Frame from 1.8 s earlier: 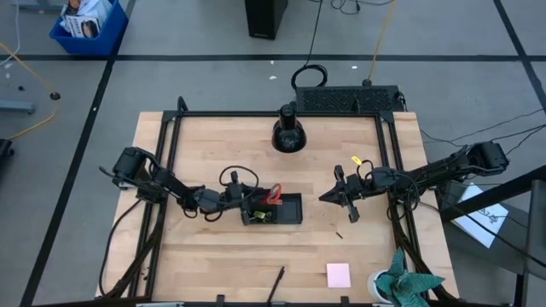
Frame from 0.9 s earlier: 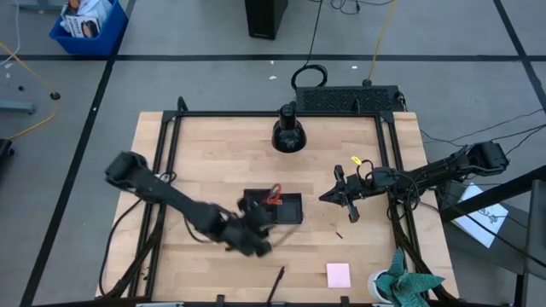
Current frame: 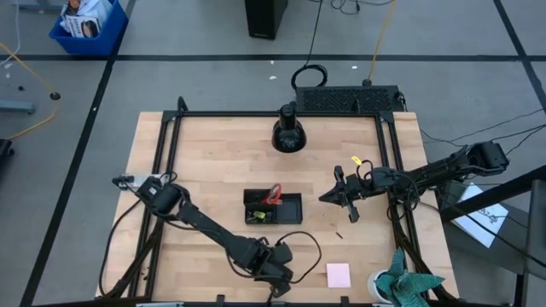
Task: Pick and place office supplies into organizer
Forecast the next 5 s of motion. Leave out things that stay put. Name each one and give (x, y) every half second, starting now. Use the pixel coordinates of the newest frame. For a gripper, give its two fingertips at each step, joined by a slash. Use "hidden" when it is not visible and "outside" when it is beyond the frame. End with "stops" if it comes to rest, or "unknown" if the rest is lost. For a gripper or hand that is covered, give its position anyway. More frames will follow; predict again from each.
black pen: (276, 286) (276, 286) (254, 284) (248, 280) (243, 276) (240, 273) hidden hidden hidden hidden (252, 209)
robot's left gripper: (279, 266)/(283, 274) (283, 271)/(286, 278) (259, 264)/(262, 272) (252, 257)/(253, 265) (260, 251)/(262, 259) (250, 256)/(255, 263) (245, 256)/(250, 263) (248, 261)/(250, 265) (256, 256)/(256, 257) (255, 223)/(255, 224) (255, 204)/(255, 205)

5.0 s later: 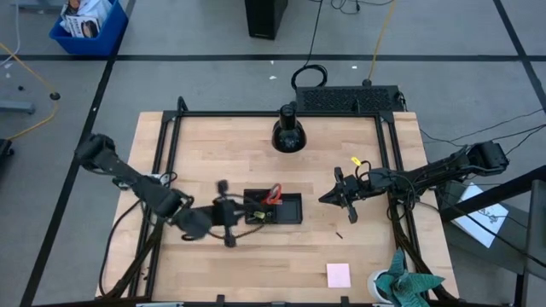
black pen: (252, 209) (257, 203) (263, 197) stops
robot's left gripper: (255, 204)/(255, 205) (269, 196)/(269, 197) (264, 191)/(264, 192) (264, 191)/(264, 192) (268, 191)/(268, 193) (268, 188)/(268, 196) (248, 215)/(247, 222) (253, 267)/(253, 267) (266, 256)/(266, 256) (271, 251)/(271, 251) (271, 251)/(271, 251)
robot's right gripper: (319, 199)/(319, 199) (319, 199)/(319, 199) (318, 196)/(318, 196) (318, 195)/(318, 195) (318, 195)/(318, 195) (318, 196)/(318, 196) (318, 196)/(318, 196) (318, 196)/(318, 196) (318, 205)/(318, 205) (313, 212)/(313, 212) (327, 255)/(327, 255)

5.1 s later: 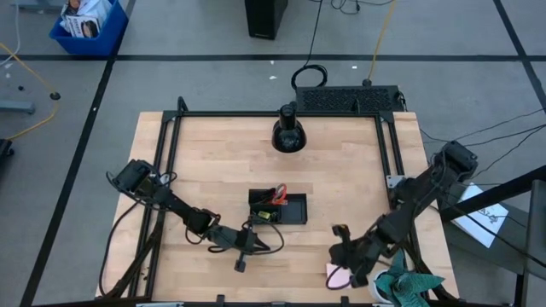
pink sticky note pad: (339, 275) (339, 275) (333, 274) (323, 268) (313, 259) (304, 250) stops
robot's left gripper: (271, 251)/(271, 251) (274, 244)/(274, 245) (274, 244)/(274, 245) (274, 244)/(274, 246) (271, 253)/(271, 255) (284, 257)/(283, 260) (288, 249)/(281, 255) (291, 252)/(283, 254) (292, 254)/(282, 255) (295, 250)/(286, 252) (296, 248)/(287, 250)
robot's right gripper: (331, 262)/(331, 262) (338, 282)/(338, 282) (341, 284)/(341, 284) (317, 263)/(317, 263) (304, 260)/(304, 260) (309, 263)/(309, 260) (314, 260)/(314, 250) (312, 260)/(313, 252) (313, 260)/(315, 253) (315, 254)/(317, 248) (312, 253)/(314, 247)

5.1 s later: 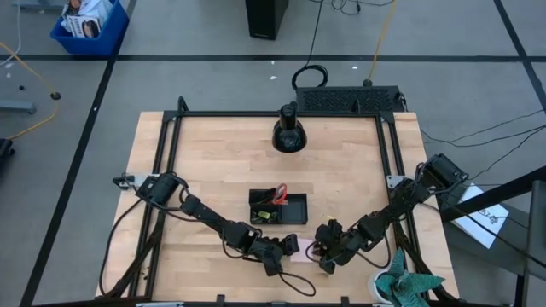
pink sticky note pad: (302, 251) (299, 252) (302, 255) (302, 242) (301, 229) (299, 222) (297, 214) (295, 212) (295, 211) (295, 214) (297, 219)
robot's left gripper: (297, 248)/(288, 250) (300, 249)/(291, 251) (298, 253)/(296, 254) (297, 247)/(296, 248) (300, 229)/(300, 229) (303, 213)/(303, 214) (296, 212)/(296, 213) (293, 207)/(293, 207) (292, 211)/(292, 214) (292, 212)/(291, 220) (295, 219)/(294, 226)

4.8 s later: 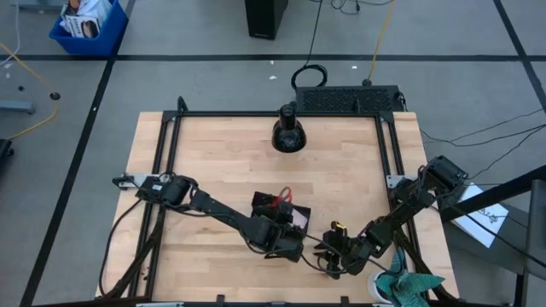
robot's left gripper: (293, 217)/(292, 224) (297, 225)/(295, 232) (296, 228)/(295, 236) (294, 220)/(293, 227) (308, 230)/(306, 238) (282, 244)/(282, 244) (253, 256)/(253, 256) (249, 252)/(249, 252) (252, 248)/(252, 249) (259, 231)/(259, 231) (234, 207)/(234, 208)
robot's right gripper: (314, 255)/(315, 250) (314, 255)/(315, 250) (314, 255)/(314, 250) (314, 255)/(314, 250) (313, 253)/(313, 247) (311, 252)/(312, 248) (302, 245)/(302, 245) (297, 228)/(297, 228) (298, 235)/(298, 235) (295, 229)/(295, 229) (317, 203)/(317, 203)

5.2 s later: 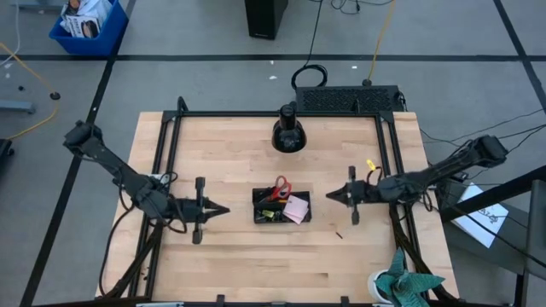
robot's left gripper: (230, 210)/(230, 210) (230, 197)/(230, 198) (219, 186)/(219, 186) (214, 190)/(214, 190) (218, 195)/(218, 195) (220, 194)/(220, 194) (215, 190)/(215, 190) (213, 177)/(213, 177) (212, 179)/(212, 179) stops
robot's right gripper: (325, 197)/(325, 197) (331, 189)/(331, 189) (334, 189)/(334, 189) (335, 195)/(335, 195) (335, 196)/(335, 196) (334, 187)/(334, 187) (337, 183)/(337, 183) stops

